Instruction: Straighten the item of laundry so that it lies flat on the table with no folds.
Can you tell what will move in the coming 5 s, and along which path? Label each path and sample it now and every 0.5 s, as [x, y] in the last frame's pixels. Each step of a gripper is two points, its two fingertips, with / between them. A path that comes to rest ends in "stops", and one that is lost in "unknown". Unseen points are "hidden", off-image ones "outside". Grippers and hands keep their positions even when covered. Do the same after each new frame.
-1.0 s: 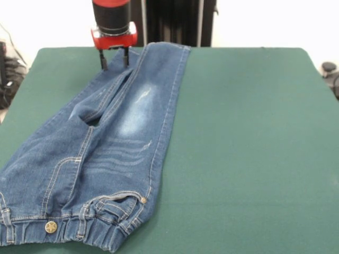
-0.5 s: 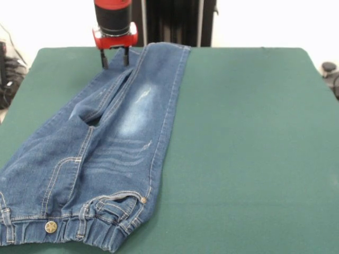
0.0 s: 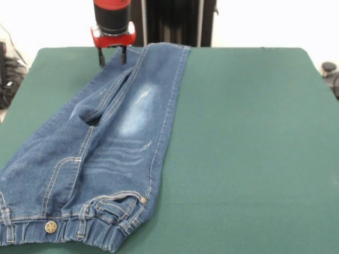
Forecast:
blue denim jeans: [97, 151] [97, 151] [97, 151] [97, 151] [97, 151] [97, 151] [96, 150] [95, 149] [92, 146] stops
red and black robot gripper: [103, 67]/[123, 64] [102, 67]/[123, 64] [103, 66]/[122, 64] [108, 65]/[118, 64] [109, 65]/[118, 65] [108, 65]/[117, 64] [103, 63]/[112, 62] [94, 57]/[102, 57] [83, 50]/[91, 51] [77, 49]/[85, 50] [69, 49]/[77, 50]

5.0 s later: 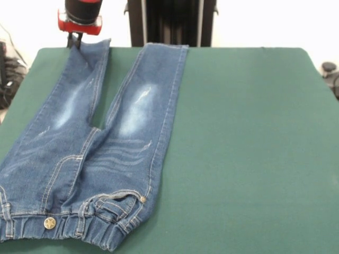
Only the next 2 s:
red and black robot gripper: [69, 49]/[77, 50] [62, 48]/[70, 49] [59, 49]/[67, 50] [55, 52]/[64, 53] [57, 56]/[66, 58]

